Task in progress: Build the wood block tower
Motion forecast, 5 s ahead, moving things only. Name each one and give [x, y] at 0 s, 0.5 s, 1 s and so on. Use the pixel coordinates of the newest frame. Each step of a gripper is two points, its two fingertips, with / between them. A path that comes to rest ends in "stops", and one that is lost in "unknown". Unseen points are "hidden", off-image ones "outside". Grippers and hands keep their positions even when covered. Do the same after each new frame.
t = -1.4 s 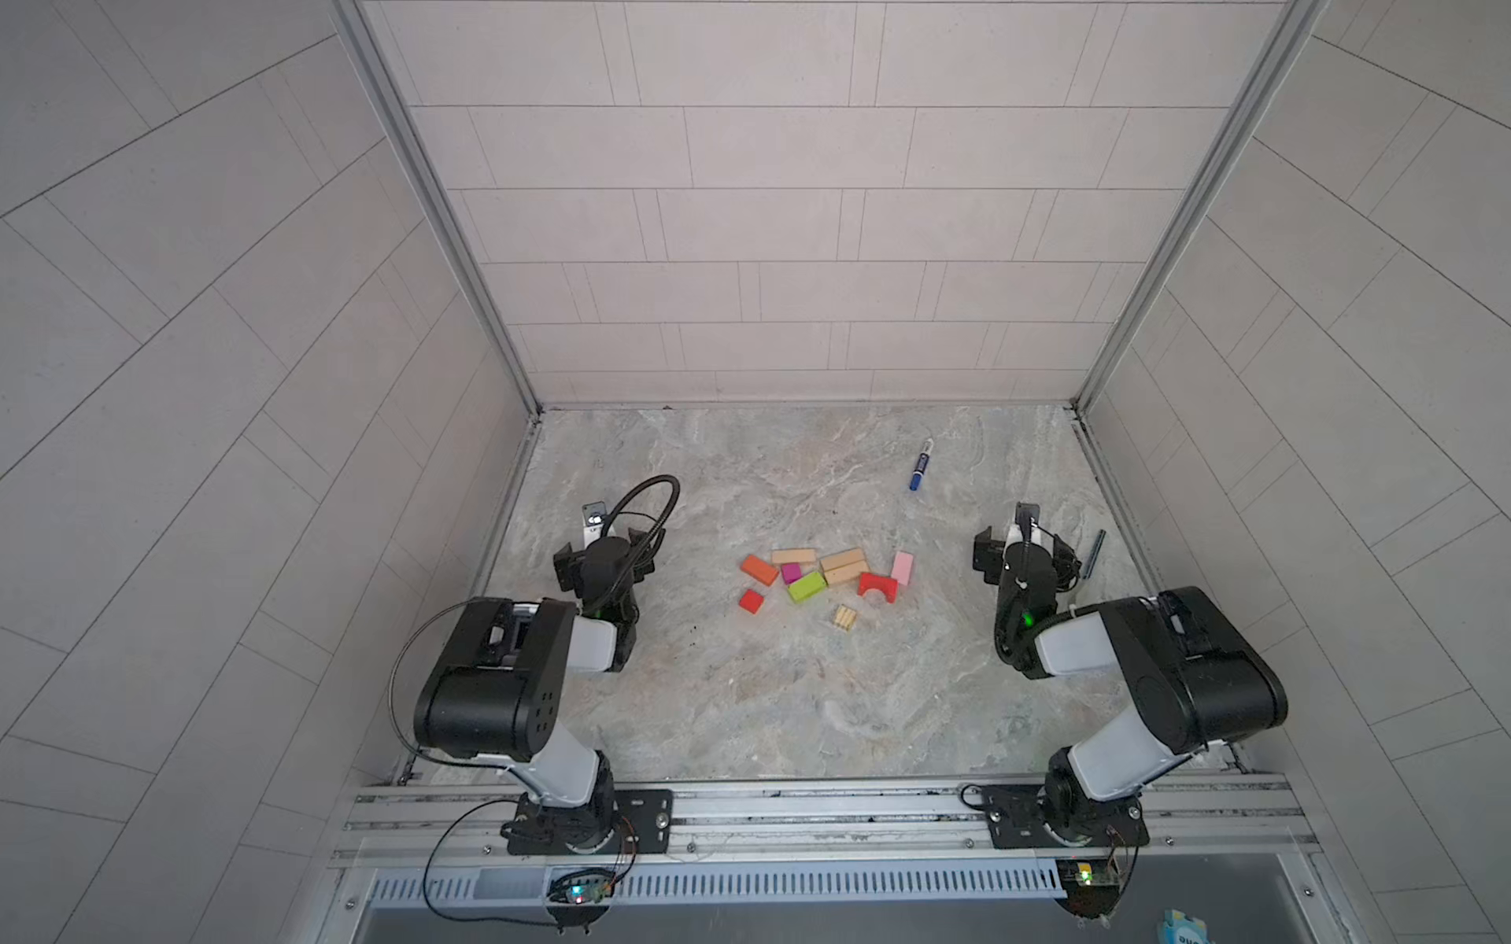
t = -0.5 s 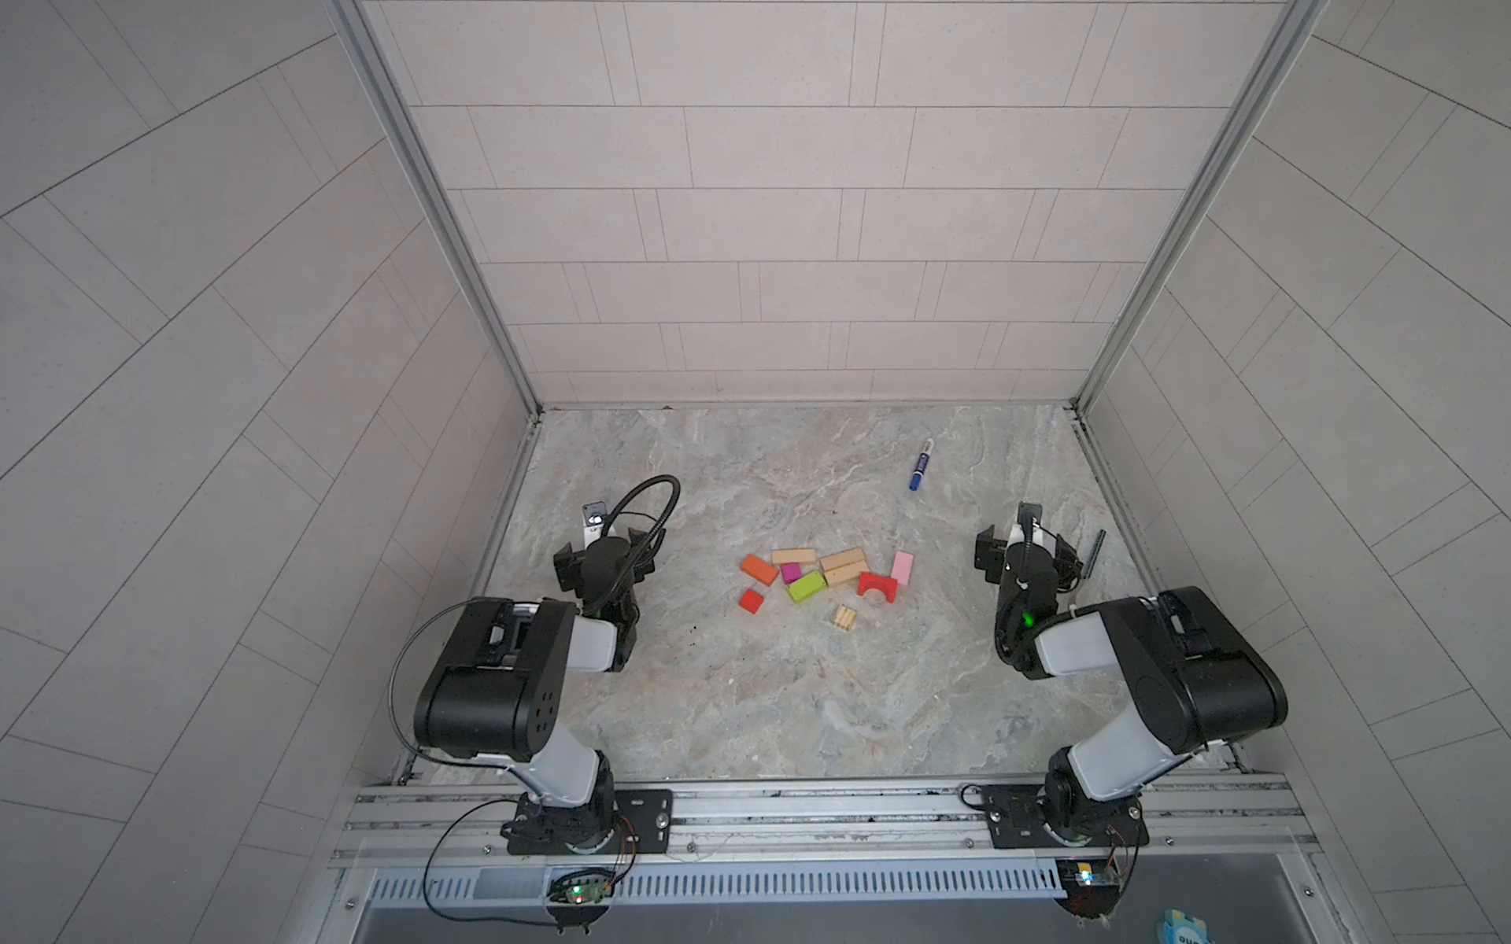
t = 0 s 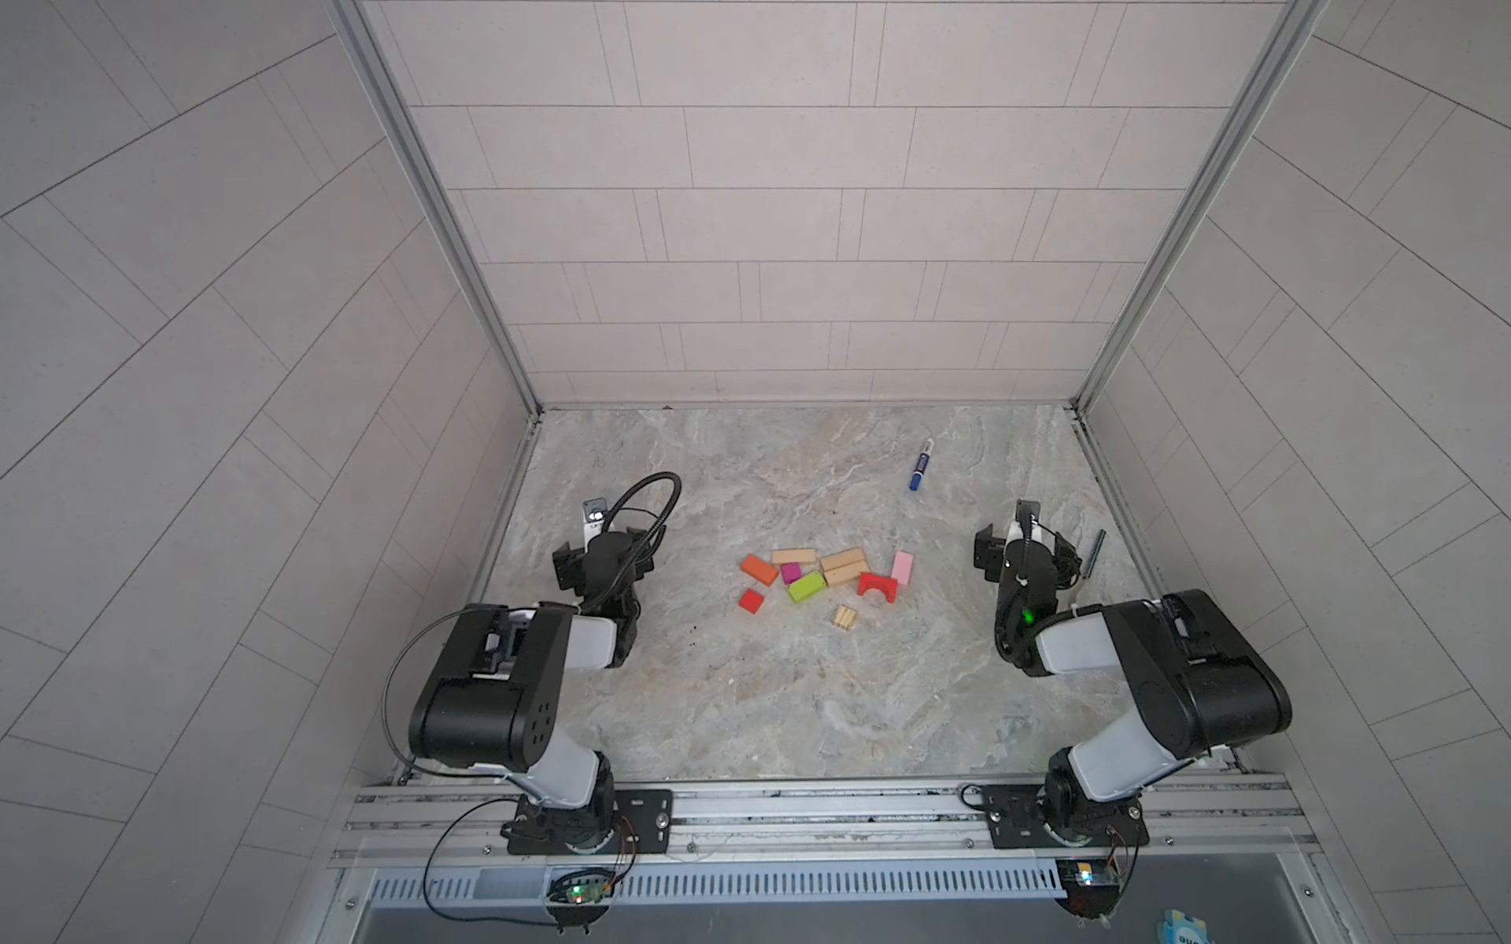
left gripper: [562, 550]/[656, 531] [609, 559]/[673, 533] [656, 567]/[689, 536] [704, 576]/[706, 538] [709, 579]/[711, 541] [712, 583]/[714, 544] stops
right gripper: [982, 533]/[1074, 552] [950, 548]/[1007, 550] [918, 563]/[940, 548] [885, 578]/[874, 545] [850, 587]/[836, 554] [837, 593]/[824, 561] [838, 592]/[828, 564] [840, 586]/[830, 564] [841, 578]/[831, 556] [835, 634]/[816, 613] [824, 689]/[803, 673]

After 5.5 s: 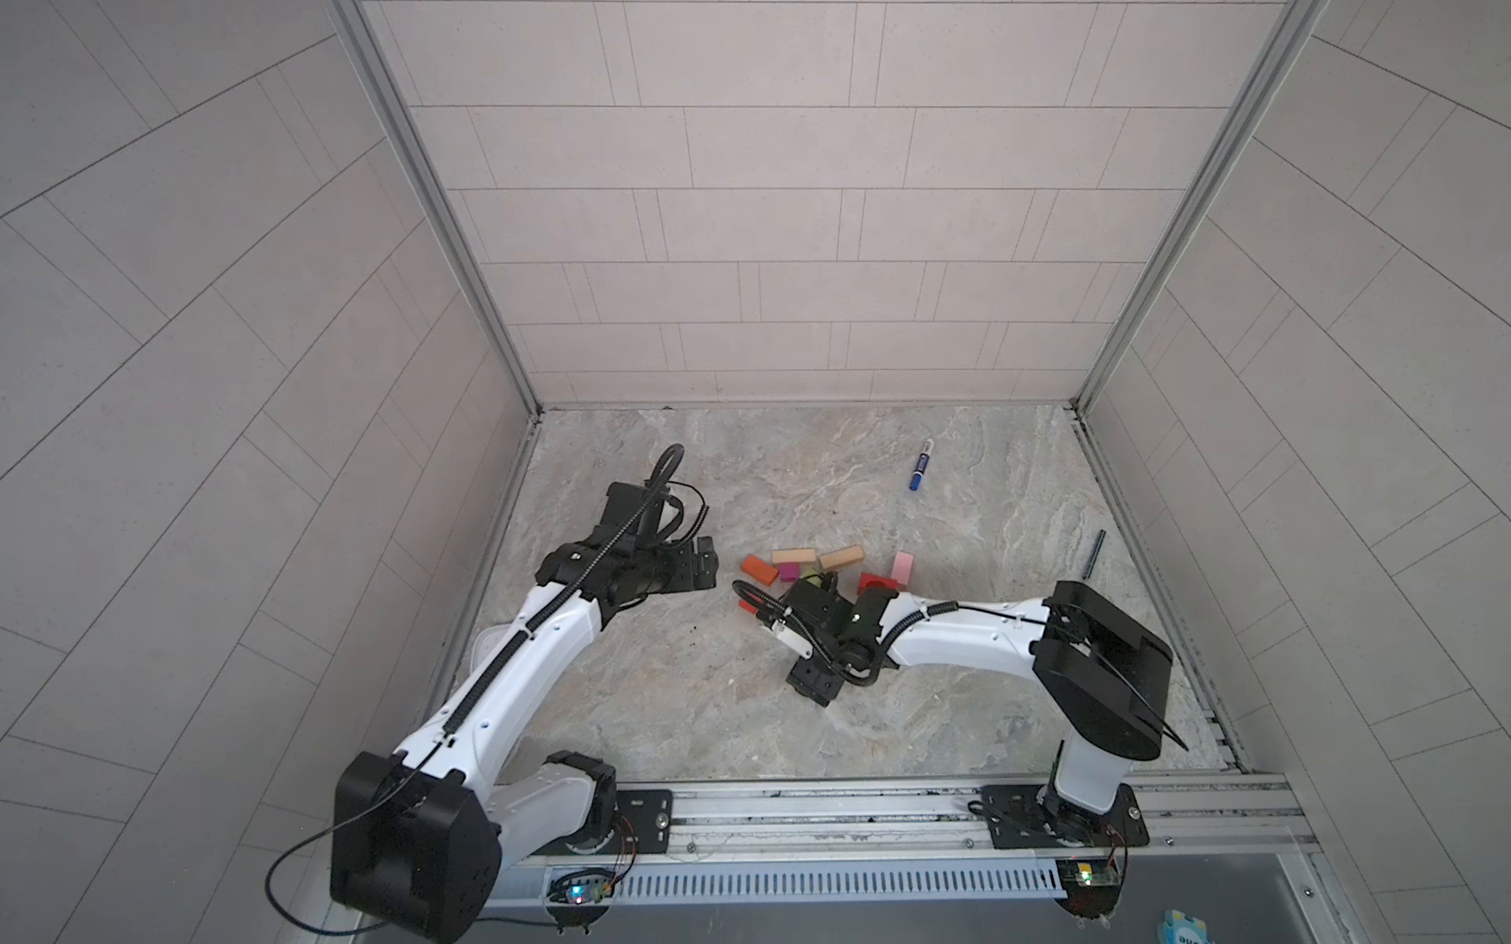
left gripper: [713, 585]/[711, 545] [719, 587]/[721, 547] [734, 599]/[741, 561] [751, 611]/[763, 576] [758, 621]/[772, 583] [760, 621]/[777, 585] [763, 623]/[779, 588] [763, 623]/[779, 588] [753, 614]/[767, 578] [774, 632]/[788, 597] [795, 665]/[822, 648]
right gripper: [817, 691]/[796, 677] [817, 698]/[787, 677] [825, 648]/[800, 623] [833, 590]/[817, 559] [824, 581]/[812, 548] [826, 578]/[817, 550] [829, 573]/[819, 550] [838, 569]/[829, 545] [883, 621]/[866, 599] [900, 679]/[881, 658] [914, 691]/[895, 670]

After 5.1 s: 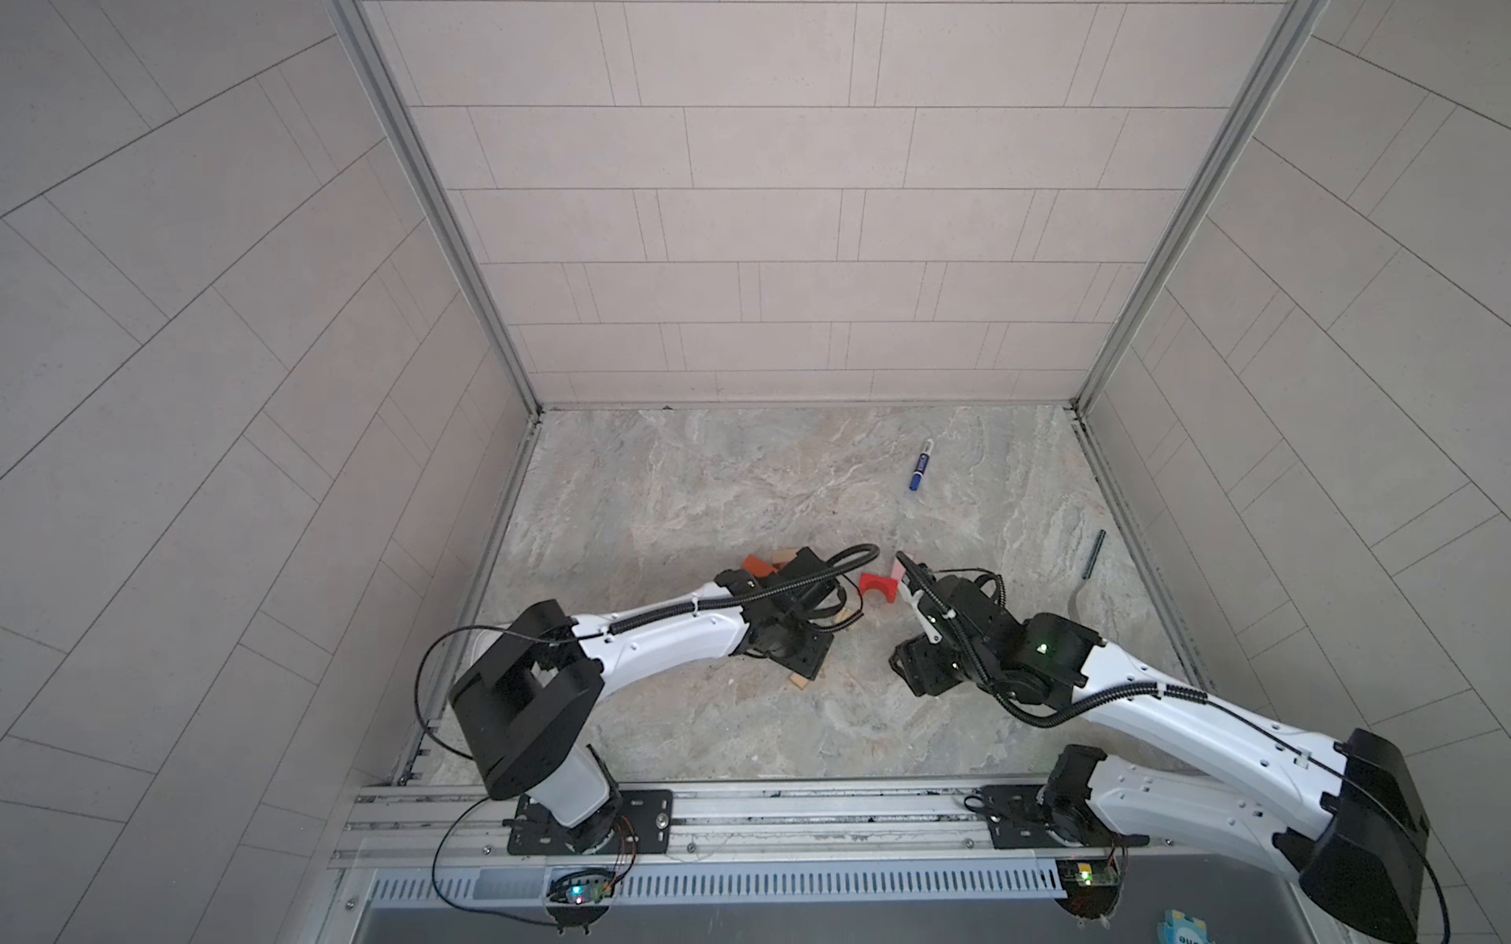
left gripper: [798, 670]/[826, 656] [791, 661]/[829, 673] [796, 659]/[823, 671] [793, 657]/[816, 663] [782, 650]/[811, 657] [766, 642]/[797, 646] [746, 659]/[766, 655] [764, 664]/[788, 663] [782, 668]/[811, 671] [801, 672]/[833, 681] [819, 674]/[856, 691]
right gripper: [916, 691]/[897, 670] [925, 696]/[907, 675] [927, 698]/[909, 675] [928, 699]/[909, 675] [911, 707]/[892, 686] [876, 712]/[857, 694] [849, 708]/[828, 688] [879, 692]/[862, 665] [909, 675]/[896, 641] [930, 668]/[918, 630] [943, 668]/[932, 630]

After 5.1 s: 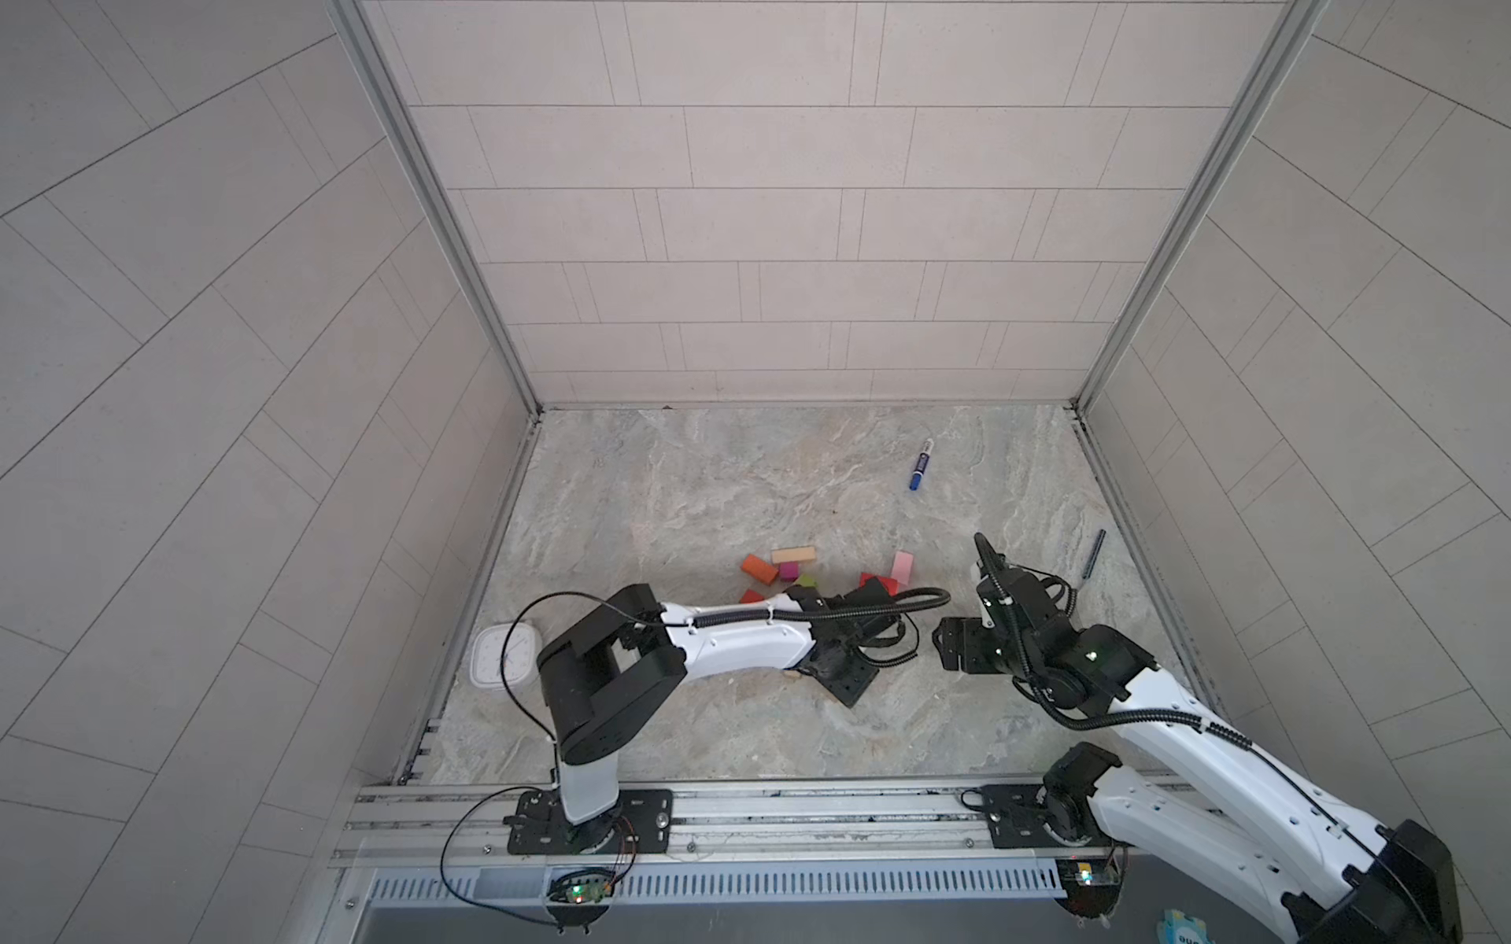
left gripper: [824, 675]/[862, 694] [823, 671]/[852, 685] [817, 663]/[841, 674] [809, 654]/[834, 661] [803, 652]/[835, 660] [794, 643]/[819, 645] [785, 646]/[801, 634] [776, 656]/[783, 625] stops
right gripper: [947, 668]/[935, 630] [947, 668]/[935, 630] [946, 668]/[935, 630] [944, 668]/[932, 631] [938, 671]/[926, 633] [915, 674]/[905, 636] [887, 670]/[878, 632] [854, 662]/[845, 625] [838, 659]/[831, 621] stops

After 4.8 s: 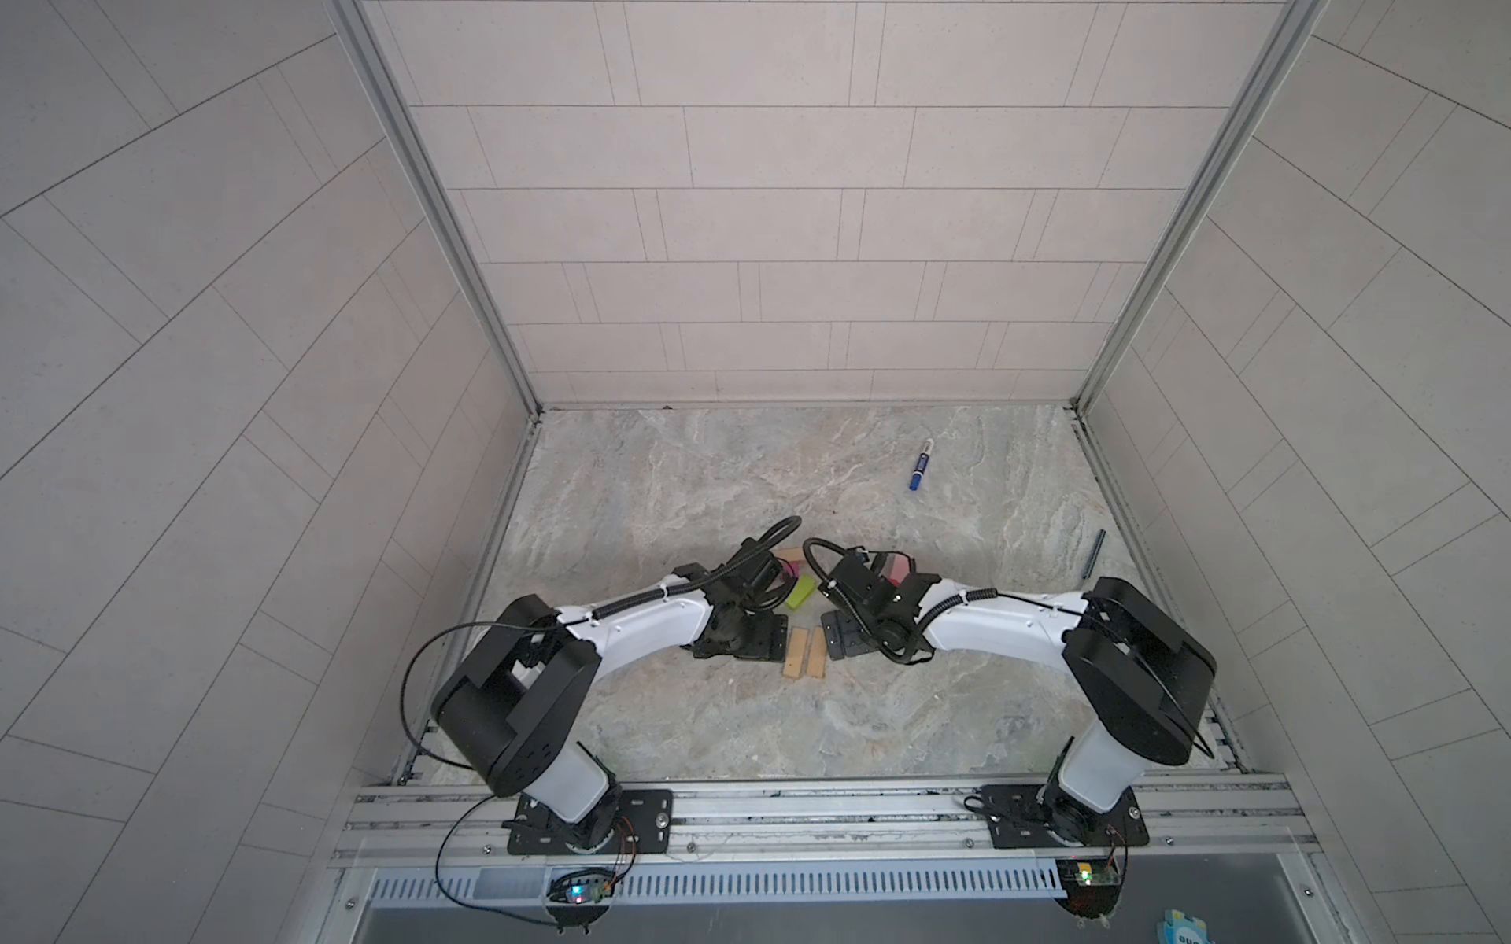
right gripper: [831, 656]/[822, 618] [832, 659]/[823, 621] [836, 663]/[826, 625] [846, 675]/[836, 637] [849, 679]/[838, 641] [850, 680]/[838, 642] [850, 680]/[838, 642] [846, 676]/[835, 638] [836, 668]/[826, 628] stops

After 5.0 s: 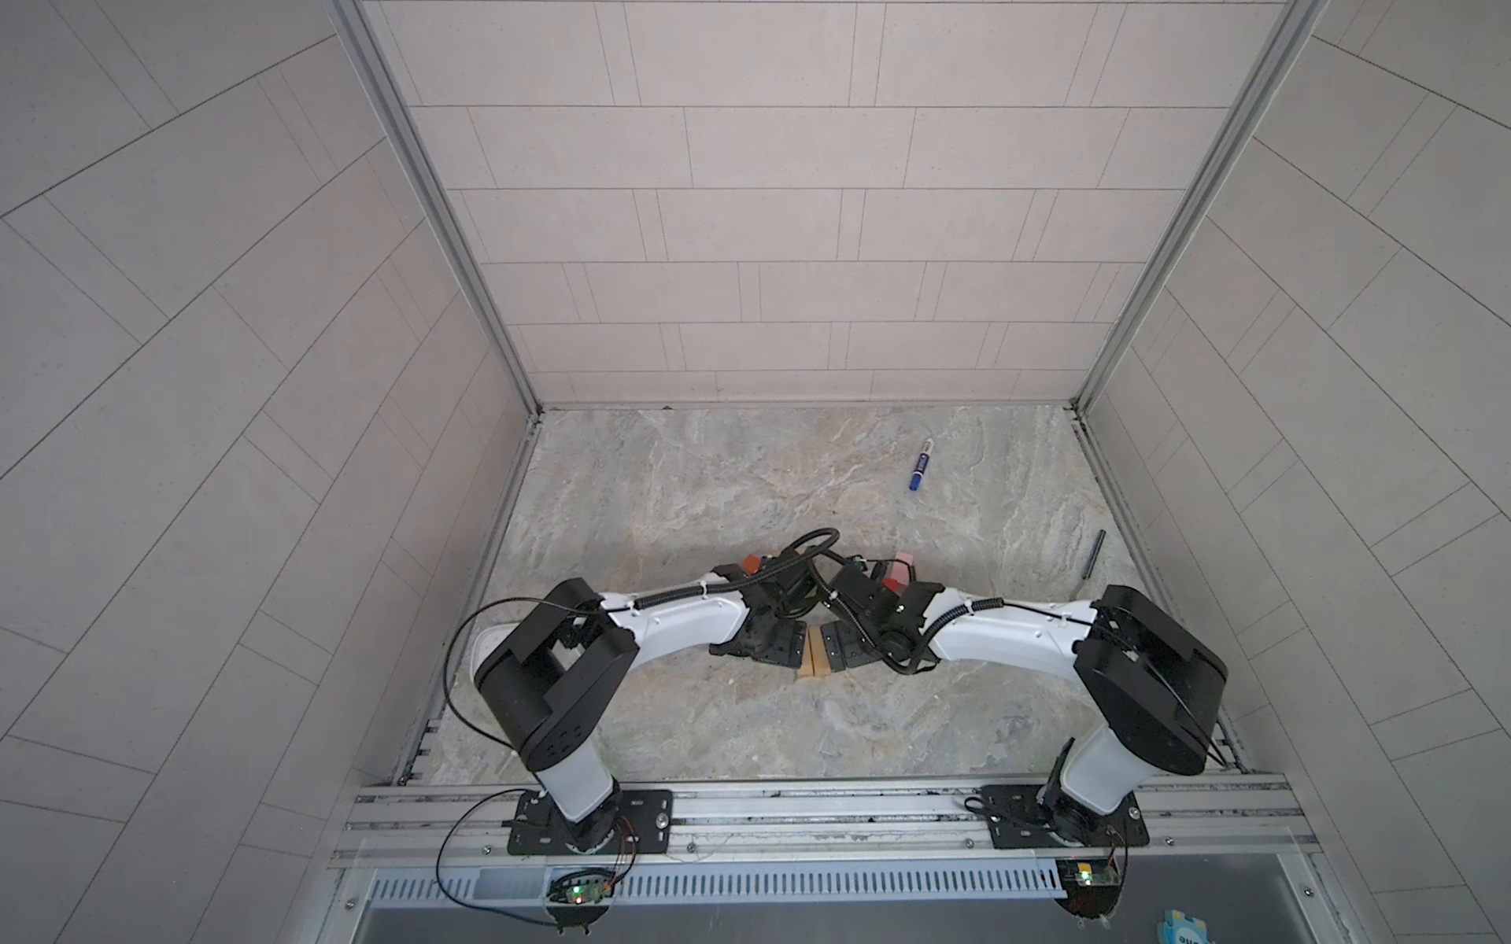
left gripper: [796, 666]/[803, 628] [796, 666]/[803, 628] [798, 666]/[805, 628] [780, 647]/[786, 609] [752, 628]/[757, 589] stops
right gripper: [831, 668]/[822, 628] [831, 668]/[822, 628] [833, 668]/[824, 628] [828, 645]/[819, 605] [805, 611]/[796, 573] [771, 578]/[764, 542] [772, 571]/[769, 538] [779, 567]/[776, 545] [784, 562]/[779, 540] [831, 580]/[821, 556] [888, 642]/[876, 618]

